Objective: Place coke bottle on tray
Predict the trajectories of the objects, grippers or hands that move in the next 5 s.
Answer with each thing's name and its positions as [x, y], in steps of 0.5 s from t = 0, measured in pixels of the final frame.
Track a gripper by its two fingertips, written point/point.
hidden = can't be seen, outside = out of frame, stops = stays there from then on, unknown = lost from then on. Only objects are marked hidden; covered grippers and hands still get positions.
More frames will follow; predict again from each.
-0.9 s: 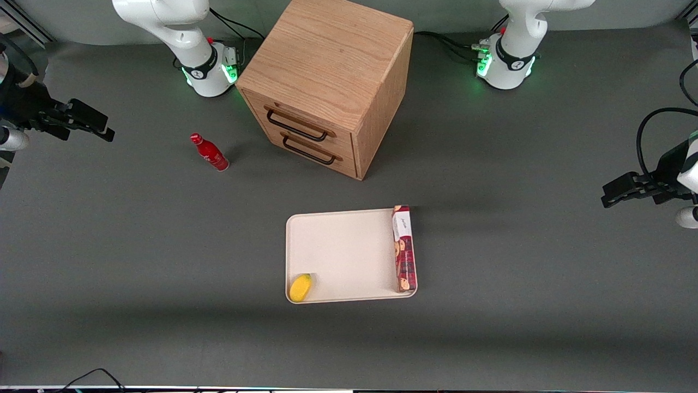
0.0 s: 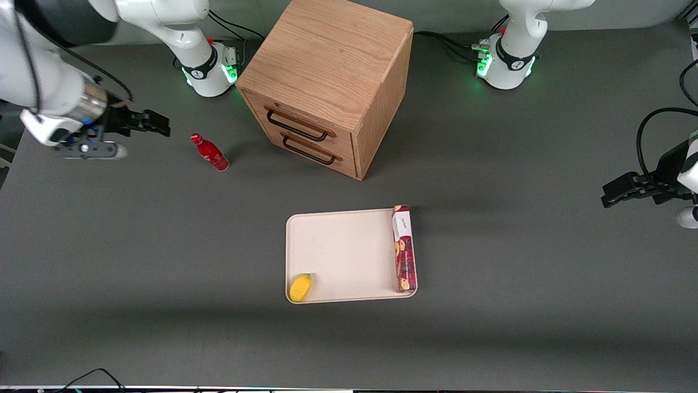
red coke bottle: [211, 153] [211, 153] [211, 153] [205, 149] [189, 141] [168, 135] [249, 171] [291, 214] [300, 233] stops
gripper: [132, 133]/[168, 133] [174, 145]/[202, 146] [189, 143]/[213, 146] [196, 142]/[205, 143] [160, 123]/[172, 123] [124, 116]/[139, 115] [234, 159]/[247, 161] [279, 205]/[290, 209] [288, 223]/[298, 227] [281, 219]/[306, 229] [194, 157]/[237, 164]

